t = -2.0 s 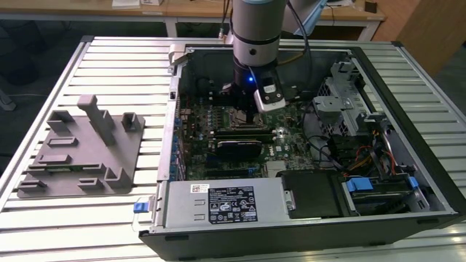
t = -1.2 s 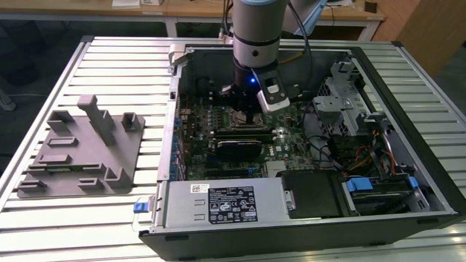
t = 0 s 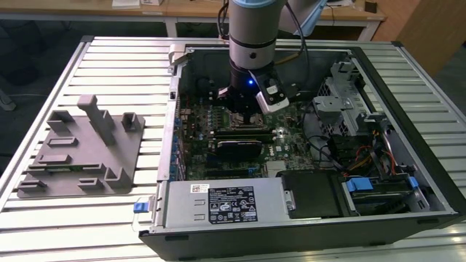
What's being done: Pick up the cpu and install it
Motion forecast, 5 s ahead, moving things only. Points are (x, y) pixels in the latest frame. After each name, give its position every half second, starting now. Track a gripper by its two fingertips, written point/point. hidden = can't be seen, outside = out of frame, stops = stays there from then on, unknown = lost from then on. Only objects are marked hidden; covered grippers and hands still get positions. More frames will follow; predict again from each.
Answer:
gripper: (246, 122)/(245, 122) (246, 122)/(245, 122) (245, 122)/(245, 122) (245, 124)/(245, 124) (243, 126)/(243, 126) (241, 126)/(240, 126) (239, 127)/(239, 127) (238, 128)/(238, 128) stops

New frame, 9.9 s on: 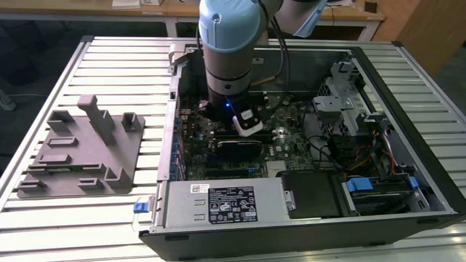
gripper: (228, 126)/(227, 126) (228, 124)/(228, 124) (229, 120)/(228, 120) (230, 118)/(230, 118) (232, 120)/(232, 120) (236, 121)/(236, 121) (241, 121)/(241, 121) (245, 120)/(245, 120) (247, 118)/(247, 118) (249, 116)/(249, 116) (250, 113)/(249, 113)

